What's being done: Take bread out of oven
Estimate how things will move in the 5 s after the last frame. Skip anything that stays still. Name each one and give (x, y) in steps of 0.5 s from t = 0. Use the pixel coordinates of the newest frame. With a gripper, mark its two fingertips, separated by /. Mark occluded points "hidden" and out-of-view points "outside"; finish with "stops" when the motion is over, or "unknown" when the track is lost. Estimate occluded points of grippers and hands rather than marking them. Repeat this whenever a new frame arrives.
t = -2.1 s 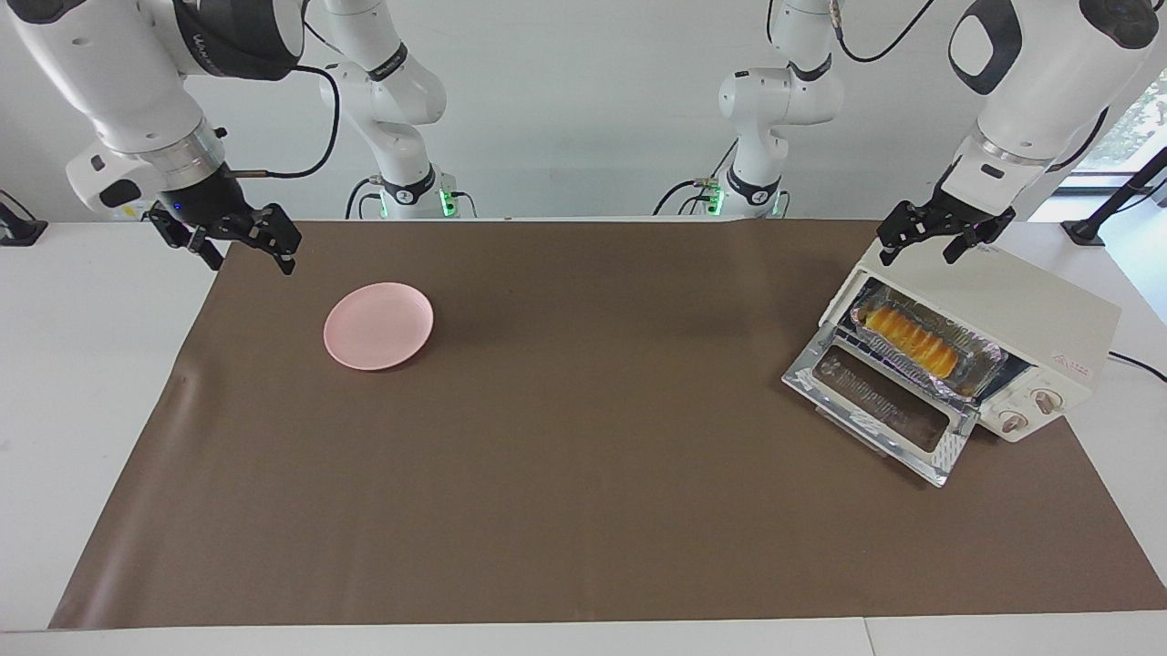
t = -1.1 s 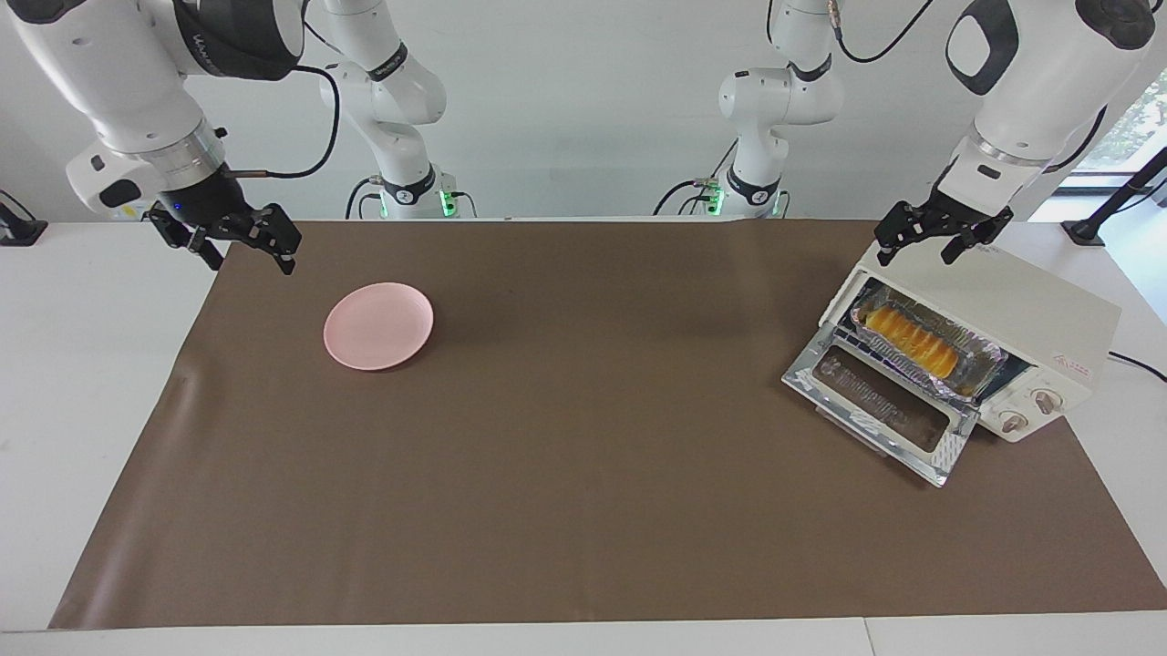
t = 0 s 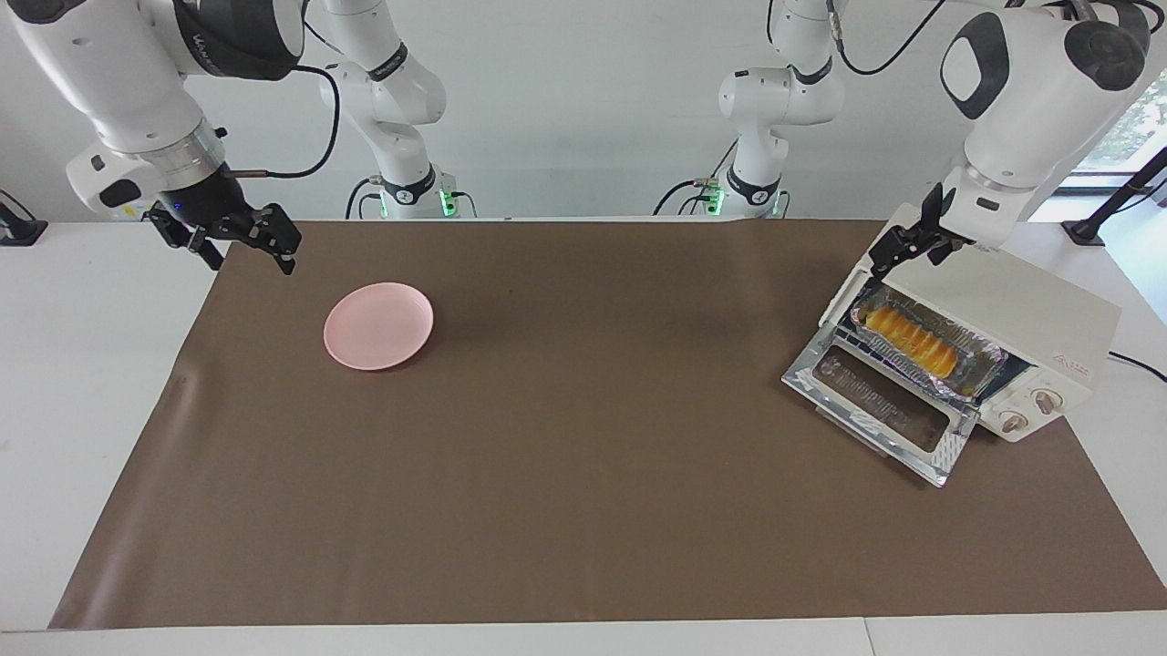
foil tray: (923, 344) (923, 344) (923, 344) (923, 344) (923, 344) (923, 344) (923, 344) (922, 345) (916, 352) (876, 362) (798, 368)
ridged yellow bread: (910, 341) (910, 341) (910, 341) (910, 341) (910, 341) (910, 341) (910, 341) (908, 342) (898, 351) (857, 361) (781, 367)
robot's left gripper: (876, 320)/(926, 298) (865, 378)/(907, 342) (868, 389)/(904, 349) (870, 389)/(906, 351) (875, 386)/(909, 348) (874, 389)/(908, 352) (876, 387)/(904, 355) (878, 380)/(899, 358) (883, 371)/(884, 370) (834, 387)/(835, 386) (730, 384)/(731, 383)

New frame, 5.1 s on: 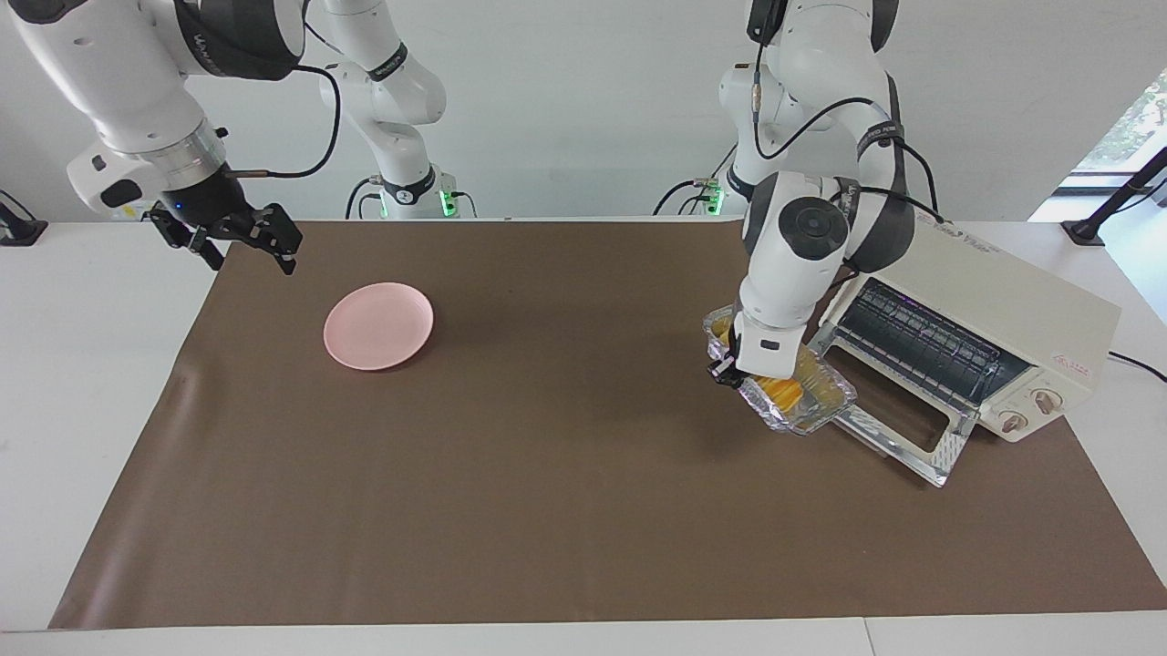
foil tray: (779, 370) (720, 377) (638, 365) (606, 344) (596, 342) (593, 353) stops
ridged yellow bread: (762, 368) (705, 377) (624, 363) (595, 344) (585, 344) (582, 355) stops
robot's left gripper: (717, 384)/(717, 383) (636, 377)/(637, 377) (594, 361)/(595, 361) (565, 340)/(566, 340) (553, 347)/(554, 347) (547, 356)/(548, 356) (533, 361)/(563, 360) (549, 375)/(601, 369) (690, 359)/(749, 353) (867, 325)/(932, 324) (885, 276)/(949, 275)
robot's right gripper: (218, 264)/(285, 269) (222, 262)/(289, 266) (225, 277)/(291, 281) (222, 290)/(289, 293) (223, 321)/(291, 323) (265, 357)/(330, 356) (269, 352)/(333, 352) (296, 353)/(360, 349) (411, 347)/(471, 332) (475, 366)/(529, 349) (503, 394)/(553, 380)

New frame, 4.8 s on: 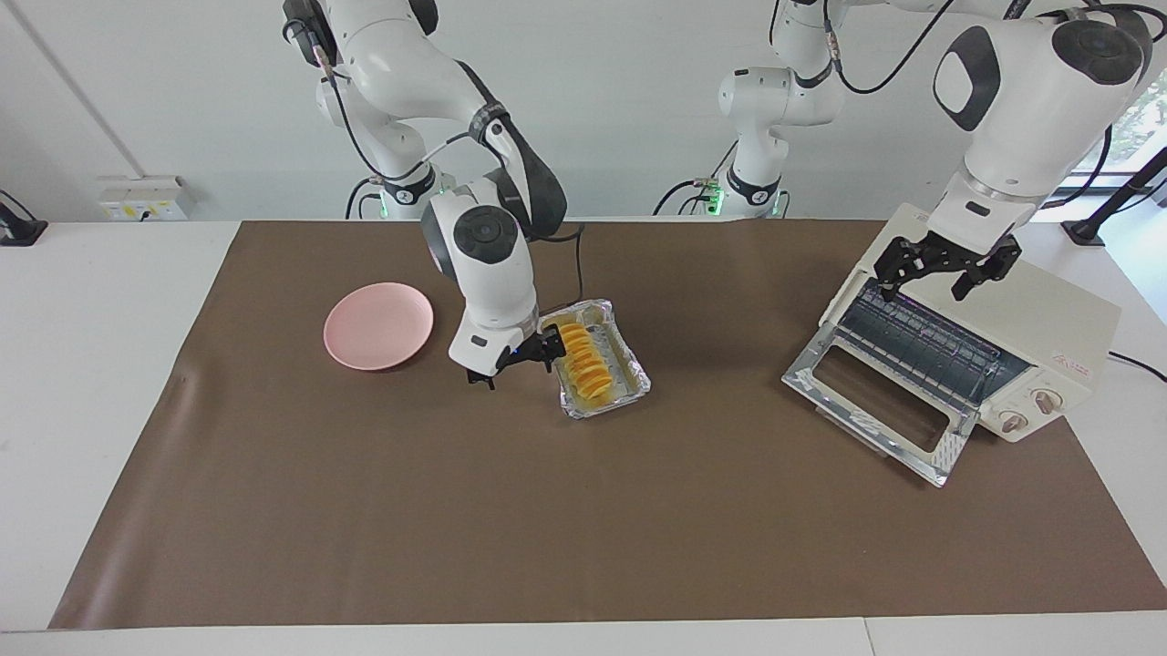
foil tray: (593, 359) (593, 359) (593, 359) (592, 359) (588, 362) (574, 374) (470, 412) (385, 429) (358, 430) stops
ridged yellow bread: (583, 361) (583, 361) (583, 361) (583, 361) (579, 366) (564, 377) (468, 412) (384, 429) (362, 430) stops
robot's left gripper: (893, 288)/(958, 286) (866, 260)/(924, 261) (859, 257)/(914, 254) stops
robot's right gripper: (499, 392)/(550, 379) (512, 389)/(562, 376) (519, 382)/(568, 372) (522, 383)/(567, 374) (545, 378)/(550, 377) (538, 384)/(539, 383) (432, 425)/(433, 425) (344, 442)/(345, 442) (319, 443)/(320, 442) (310, 445)/(329, 440) (314, 447)/(371, 431)

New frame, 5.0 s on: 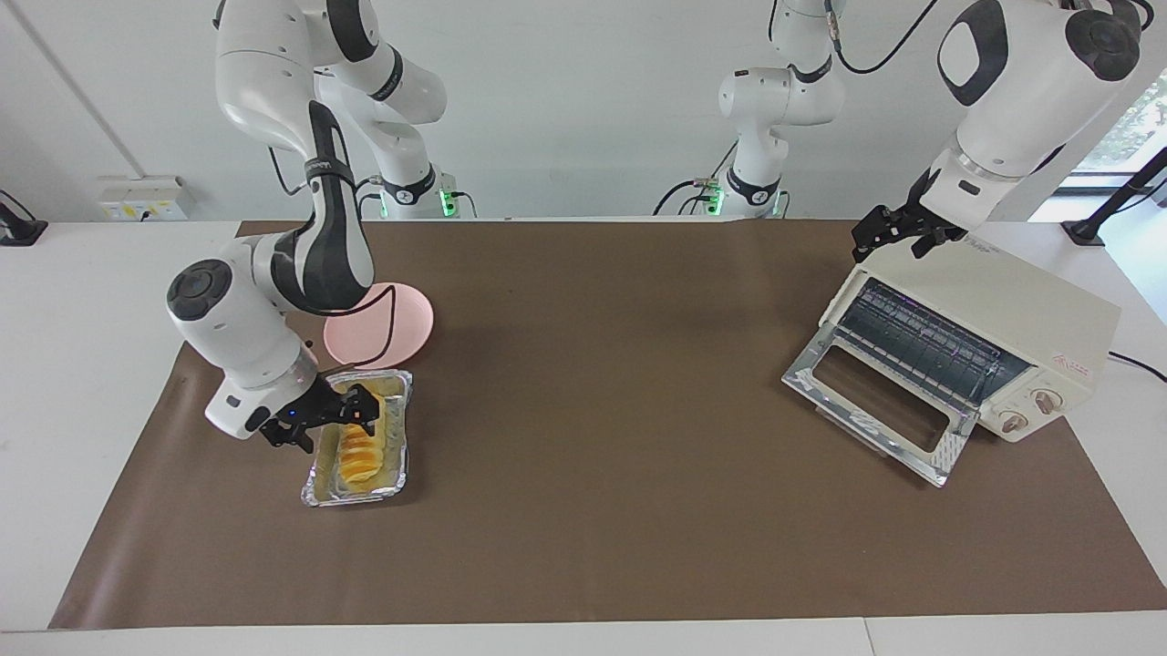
ridged yellow bread: (363, 437) (363, 437) (363, 437) (362, 423) (347, 355) (349, 314) (363, 310) (368, 319) (373, 319) (376, 321) (385, 324)
robot's right gripper: (313, 447)/(370, 432) (331, 446)/(384, 432) (350, 441)/(383, 432) (360, 429)/(365, 428) (336, 361)/(340, 360) (343, 301)/(347, 301) (357, 313)/(361, 312) (364, 321)/(367, 320) (367, 322)/(371, 322) (370, 324)/(374, 324) (377, 325)/(390, 323)

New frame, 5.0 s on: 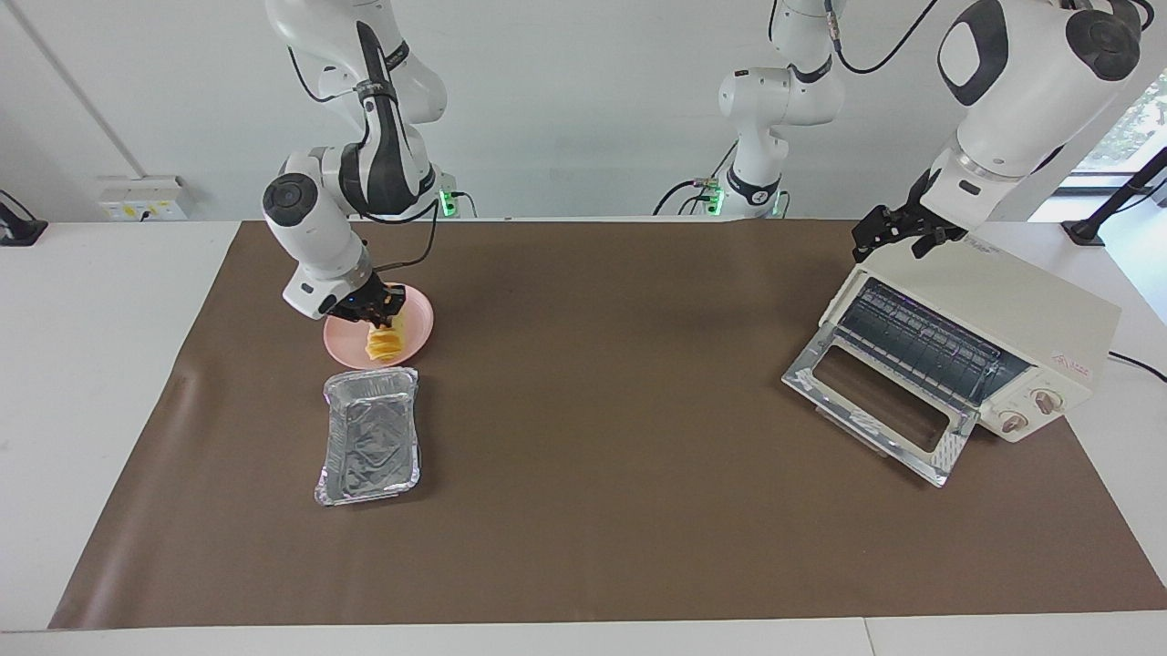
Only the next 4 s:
robot's right gripper: (378, 325)/(389, 323) (350, 328)/(399, 320) (296, 305)/(358, 296) (231, 259)/(304, 255) (250, 247)/(318, 242) stops

